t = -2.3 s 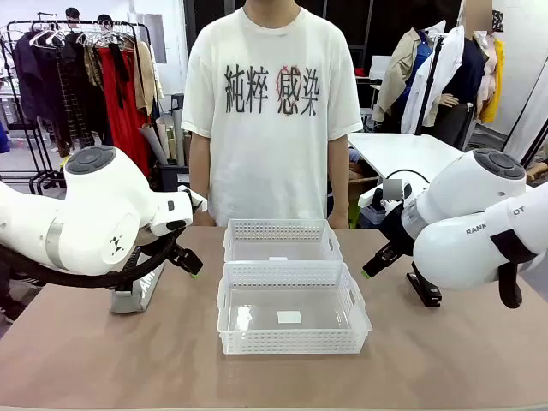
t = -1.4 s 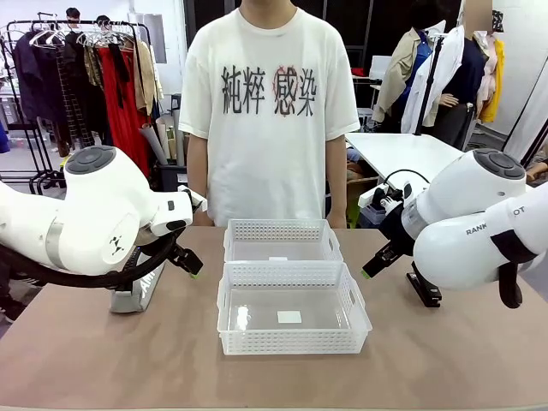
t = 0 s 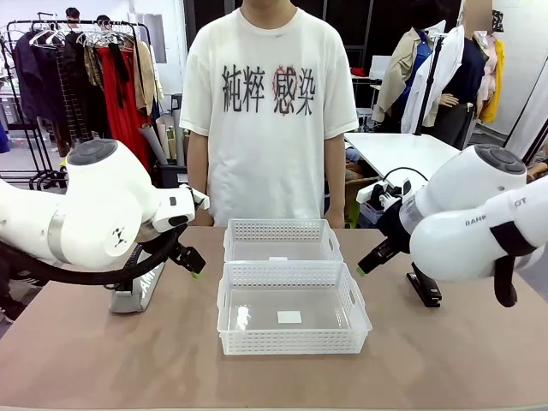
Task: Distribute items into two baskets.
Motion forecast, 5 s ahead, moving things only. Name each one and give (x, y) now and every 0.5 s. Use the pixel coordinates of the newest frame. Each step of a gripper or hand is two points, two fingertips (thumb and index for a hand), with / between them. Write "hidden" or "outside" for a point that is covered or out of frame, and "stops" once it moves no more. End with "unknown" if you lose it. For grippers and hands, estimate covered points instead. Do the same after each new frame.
hand on the left: (212, 228)/(205, 235) (214, 227)/(207, 235) (216, 226)/(209, 234) (218, 225)/(211, 233) (219, 224)/(212, 233) (220, 224)/(214, 233) (222, 219)/(218, 229) (218, 202)/(214, 216) (181, 201)/(155, 220) (181, 202)/(158, 225) (183, 203)/(159, 226)
robot's left gripper: (198, 274)/(169, 259) (195, 263)/(165, 253) (206, 228)/(177, 234) (208, 229)/(179, 234) (220, 195)/(198, 220) (204, 109)/(198, 154) (186, 78)/(189, 127) stops
robot's right gripper: (386, 255)/(360, 272) (383, 238)/(356, 245) (375, 225)/(353, 216) (375, 227)/(351, 217) (359, 206)/(342, 180) (361, 151)/(357, 109) (372, 122)/(378, 75) stops

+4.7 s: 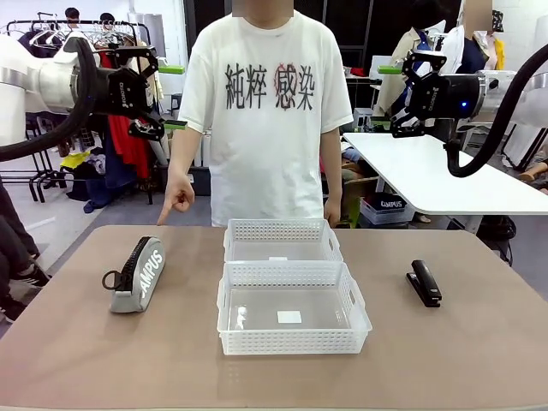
hand on the left: (181, 202)/(158, 225) (183, 203)/(160, 227) (187, 204)/(164, 229) (188, 204)/(165, 230) (189, 205)/(166, 232) (190, 208)/(168, 234) (191, 209)/(169, 235) (193, 209)/(172, 236) (195, 210)/(176, 236) stops
robot's left gripper: (184, 75)/(187, 124) (184, 75)/(187, 124) (184, 81)/(184, 129) (157, 130)/(131, 156) (147, 187)/(109, 187) (150, 197)/(112, 195) (151, 211)/(112, 208) (151, 253)/(112, 249) (156, 269)/(118, 266) (152, 268)/(115, 266) (145, 269)/(125, 268)

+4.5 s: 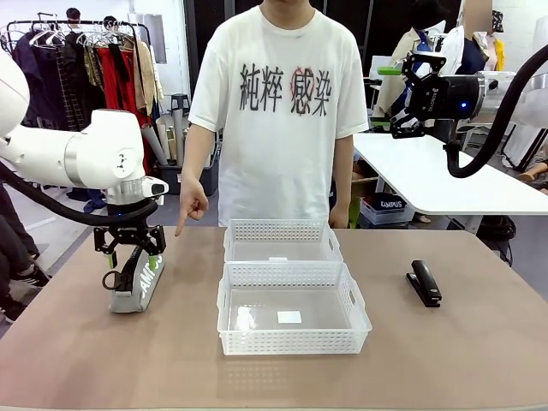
gray CAMPUS pencil case: (138, 276) (137, 275) (135, 275) (129, 263) (122, 217) (122, 160) (127, 129) (128, 125) stops
hand on the left: (196, 209)/(176, 236) (196, 207)/(176, 234) (195, 205)/(176, 231) (196, 205)/(178, 230) (218, 208)/(213, 215) (223, 220)/(217, 226) (227, 217)/(222, 224) (243, 186)/(240, 200) (250, 194)/(249, 215) (255, 212)/(254, 239) (258, 222)/(258, 253)
hand on the right: (330, 224)/(334, 233) (329, 224)/(334, 233) (329, 224)/(334, 233) (329, 224)/(334, 233) (330, 224)/(334, 233) (330, 224)/(334, 233) (328, 224)/(333, 233) (327, 222)/(331, 231) (323, 221)/(327, 231) stops
robot's left gripper: (152, 268)/(115, 266) (145, 269)/(125, 268) (136, 268)/(131, 268) (130, 255)/(125, 255) (124, 205)/(118, 205) (122, 143)/(116, 143) (129, 110)/(123, 111) stops

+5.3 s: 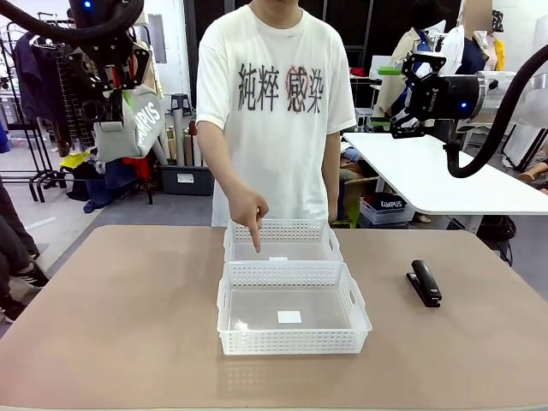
gray CAMPUS pencil case: (128, 124) (130, 124) (151, 127) (168, 128) (182, 130) (212, 146) (242, 162) (248, 164) stops
hand on the left: (259, 222)/(258, 252) (258, 220)/(256, 251) (256, 222)/(254, 253) (255, 224)/(252, 255) (254, 226)/(250, 257) (242, 215)/(238, 234) (228, 204)/(223, 210) (219, 203)/(215, 209) (216, 207)/(212, 212) (216, 213)/(212, 218) (216, 219)/(212, 224)
hand on the right: (325, 219)/(328, 228) (328, 220)/(331, 229) (328, 221)/(331, 229) (328, 221)/(332, 230) (329, 222)/(332, 230) (319, 161)/(330, 149) (310, 103)/(330, 72) (312, 119)/(337, 88) (315, 127)/(339, 98) (317, 129)/(338, 102) (319, 130)/(337, 107)
robot's left gripper: (130, 112)/(124, 113) (131, 113)/(125, 113) (148, 117)/(144, 116) (172, 120)/(170, 118) (177, 122)/(174, 120) (206, 142)/(205, 140) (234, 154)/(233, 152) (240, 157)/(239, 155) stops

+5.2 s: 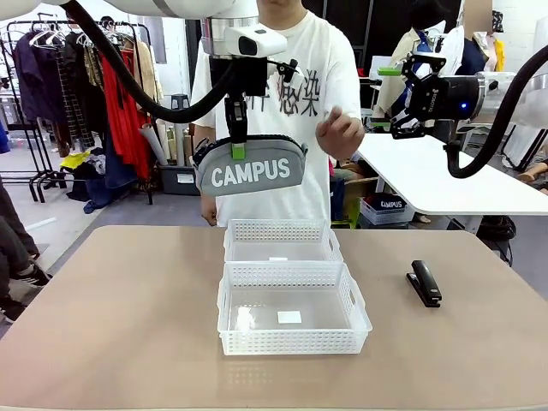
gray CAMPUS pencil case: (250, 165) (250, 165) (250, 165) (250, 165) (265, 186) (283, 214) (296, 245) (297, 256) (298, 260) (297, 278) (298, 298)
hand on the right: (319, 131)/(337, 109) (315, 175)/(330, 181) (311, 219)/(324, 253) (309, 218)/(321, 253) (310, 218)/(322, 253) (313, 219)/(324, 253) (313, 220)/(323, 253) (312, 221)/(323, 255) stops
robot's left gripper: (240, 157)/(239, 155) (240, 157)/(239, 155) (240, 157)/(239, 155) (240, 157)/(239, 155) (256, 178)/(256, 176) (272, 204)/(272, 201) (288, 235)/(287, 232) (289, 247)/(289, 244) (289, 248)/(289, 245) (288, 270)/(287, 267) (291, 289)/(290, 286)

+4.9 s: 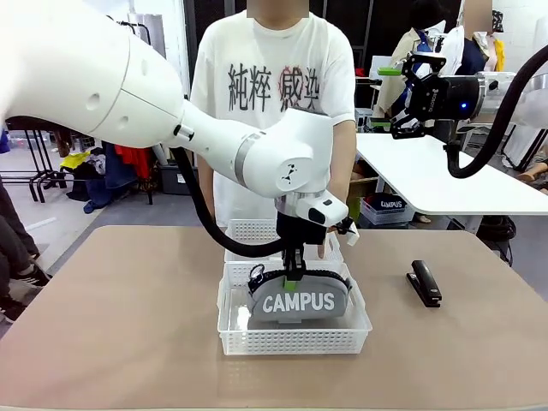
gray CAMPUS pencil case: (299, 296) (297, 307) stops
hand on the right: (310, 223)/(321, 258) (310, 223)/(322, 258) (310, 223)/(322, 258) (311, 223)/(323, 257) (312, 219)/(323, 247) (315, 217)/(325, 239) (324, 220)/(330, 233) (324, 222)/(328, 231) stops
robot's left gripper: (290, 285)/(290, 282) (291, 297)/(290, 291) (293, 301)/(289, 282) (294, 297)/(289, 271) (295, 297)/(290, 270) (294, 296)/(289, 270) (285, 275)/(276, 252) (284, 249)/(266, 232) (248, 208)/(218, 206) (236, 204)/(204, 205) (243, 199)/(212, 211)

